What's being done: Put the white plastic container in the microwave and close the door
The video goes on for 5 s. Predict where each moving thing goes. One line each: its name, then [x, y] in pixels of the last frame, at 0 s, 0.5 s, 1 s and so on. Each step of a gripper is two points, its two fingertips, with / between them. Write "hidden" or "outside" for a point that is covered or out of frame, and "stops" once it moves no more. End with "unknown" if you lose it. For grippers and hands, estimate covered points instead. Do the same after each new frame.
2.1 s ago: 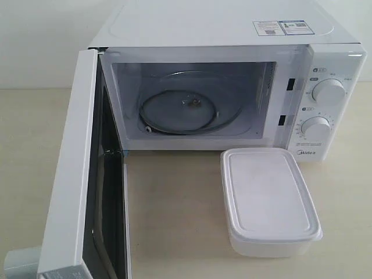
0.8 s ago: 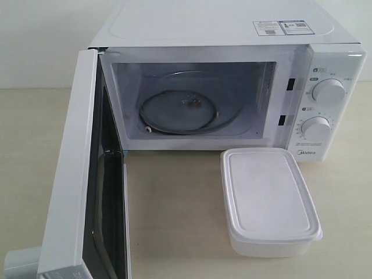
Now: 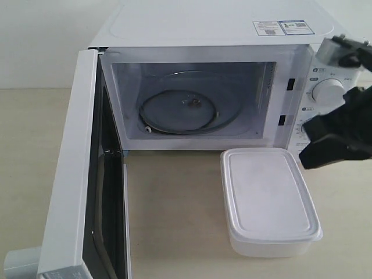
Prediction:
white plastic container: [270, 201] [270, 201] [270, 201] [270, 201] [268, 201] [264, 203] [260, 205] [257, 194] [250, 173] [254, 192] [264, 198]
robot's right gripper: [304, 160]/[304, 160] [329, 118]/[329, 118] [312, 156]/[314, 157] [301, 177]/[322, 188] [283, 180]/[300, 191] [285, 183]/[294, 189] [286, 184]/[290, 187] [288, 172]/[291, 175] [295, 151]/[298, 154] [305, 173]/[308, 175] [316, 186]/[320, 188]

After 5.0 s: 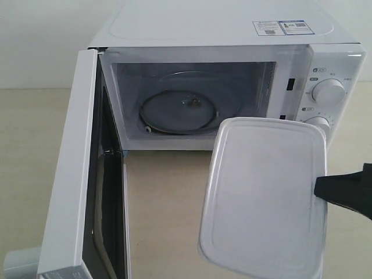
white plastic container: [264, 198] [277, 194] [262, 195] [240, 183] [215, 171] [198, 142] [185, 117] [182, 101] [190, 95] stops
robot's right gripper: [316, 186]/[320, 188] [335, 192]/[339, 195] [319, 198]/[323, 201] [298, 185]/[301, 189] [254, 179]/[257, 183] [225, 152]/[228, 157] [207, 113]/[209, 118] [201, 104]/[202, 109] [209, 100]/[210, 104] [207, 99]/[209, 103] [206, 92]/[211, 108]

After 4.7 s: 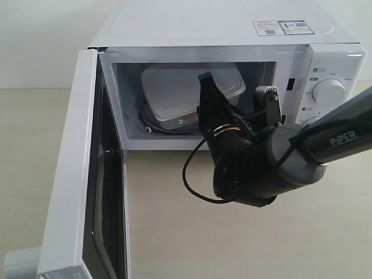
robot's right gripper: [208, 99]/[209, 105] [202, 93]/[208, 108] [190, 119]/[205, 122] [180, 114]/[181, 114] [179, 111]/[179, 111] [188, 112]/[188, 112] [187, 131]/[187, 131] [159, 191]/[159, 191] [157, 188]/[157, 188] [205, 129]/[205, 129] outside

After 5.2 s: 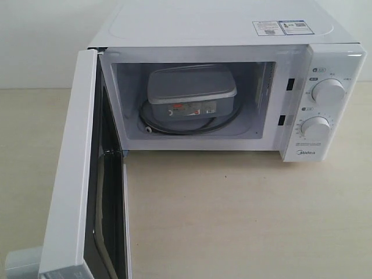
white microwave door: [88, 180] [88, 180] [88, 180] [88, 180] [88, 180] [88, 180] [88, 180] [88, 180] [88, 180] [97, 175] [141, 151]
robot's left gripper: outside outside outside outside outside outside outside outside outside [65, 182]/[65, 185] [159, 149]/[160, 150]

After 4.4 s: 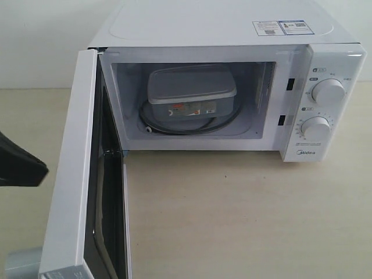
white microwave door: [88, 180] [132, 156] [176, 132] [202, 116] [200, 112] stops
robot's left gripper: [45, 175]/[45, 177] [144, 159]/[145, 161] [182, 106]/[184, 108] [181, 97]/[183, 99] [135, 36]/[137, 38] [71, 36]/[73, 39] [72, 40]/[74, 42] [77, 56]/[78, 59] stops
robot's right gripper: outside outside outside outside outside outside outside [341, 33]/[341, 33] outside outside [341, 59]/[341, 59]

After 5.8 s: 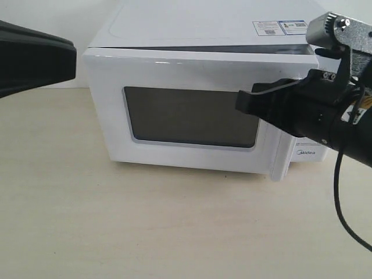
robot's left gripper: [80, 60]/[82, 62] [81, 61]/[82, 64] [81, 65]/[83, 67] [82, 67]/[83, 70] [82, 67]/[83, 70] [82, 67]/[83, 70] [82, 67]/[83, 70] outside outside outside outside
robot's right gripper: [255, 90]/[255, 90] [264, 75]/[264, 75] [259, 73]/[259, 73] [260, 73]/[261, 73] [255, 79]/[255, 79] [277, 54]/[277, 54] [280, 50]/[280, 50] stops

